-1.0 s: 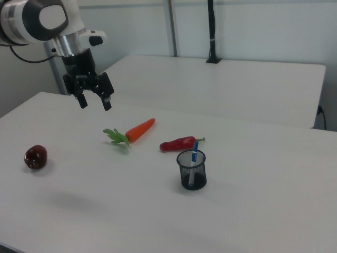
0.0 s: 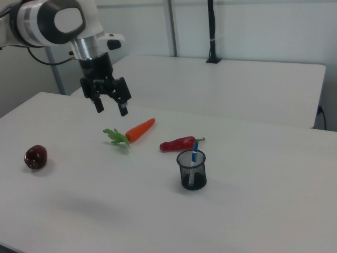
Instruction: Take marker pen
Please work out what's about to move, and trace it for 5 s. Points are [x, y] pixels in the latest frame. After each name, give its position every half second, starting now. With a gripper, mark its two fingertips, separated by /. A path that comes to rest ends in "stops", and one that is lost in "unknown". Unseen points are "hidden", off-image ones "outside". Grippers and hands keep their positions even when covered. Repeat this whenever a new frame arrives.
blue and white marker pen: [193, 164] [193, 164] [193, 164] [193, 164] [194, 164] [194, 164] [197, 154] [199, 144] [172, 138] [144, 132] [110, 137]
gripper: [124, 114]/[102, 112] [174, 122]/[151, 119] [202, 135]/[178, 132] [208, 145]/[190, 144] [204, 148]/[194, 147] [201, 146]/[195, 145] [200, 143]/[196, 142] [205, 125]/[201, 124] [200, 111]/[195, 110] [163, 111]/[159, 109] [118, 118]/[114, 117]

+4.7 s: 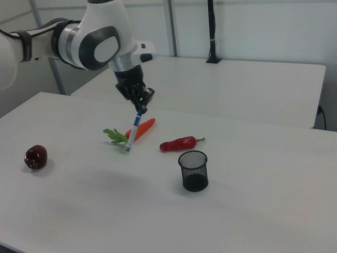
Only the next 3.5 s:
blue and white marker pen: [134, 130] [96, 141] [89, 160] [94, 170] [100, 175] [101, 177] [98, 176] [97, 176]
gripper: [144, 112]/[140, 111] [104, 123]/[101, 122] [99, 145]/[95, 144] [108, 158]/[105, 157] [115, 157]/[101, 154] [118, 151]/[99, 148] [112, 128]/[91, 127] [108, 110]/[84, 108]

